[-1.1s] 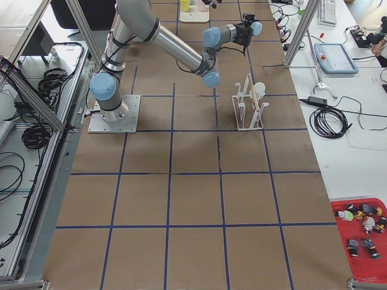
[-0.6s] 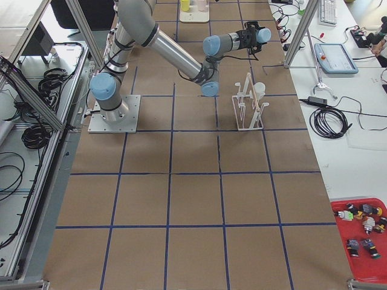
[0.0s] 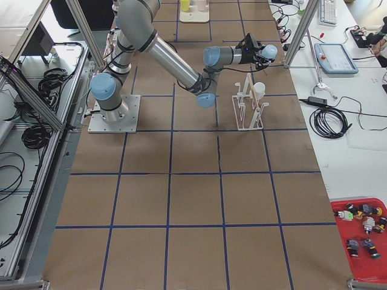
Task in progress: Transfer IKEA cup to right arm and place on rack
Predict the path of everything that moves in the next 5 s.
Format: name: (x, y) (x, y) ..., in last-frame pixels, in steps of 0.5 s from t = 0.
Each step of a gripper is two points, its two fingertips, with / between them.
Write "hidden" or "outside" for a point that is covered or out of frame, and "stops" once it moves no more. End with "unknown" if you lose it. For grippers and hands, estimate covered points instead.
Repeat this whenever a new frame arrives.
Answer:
light blue cup: (268, 53) (268, 68) (268, 83) (269, 89) (271, 92) (270, 96) (268, 101) (265, 107) stops
robot's right gripper: (271, 52)/(275, 63) (271, 71)/(276, 81) (270, 83)/(276, 93) (274, 86)/(280, 96) (274, 89)/(280, 99) (273, 91)/(279, 101) (272, 90)/(278, 100) (271, 88)/(279, 101) (271, 85)/(278, 102) (263, 78)/(268, 94) (245, 64)/(248, 80)

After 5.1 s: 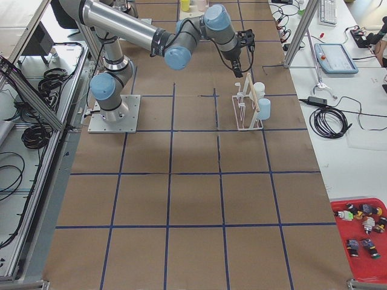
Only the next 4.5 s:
robot's right gripper: (240, 61)/(243, 77) (214, 48)/(216, 64) (201, 40)/(203, 54) (201, 37)/(203, 50) (200, 40)/(202, 52) stops

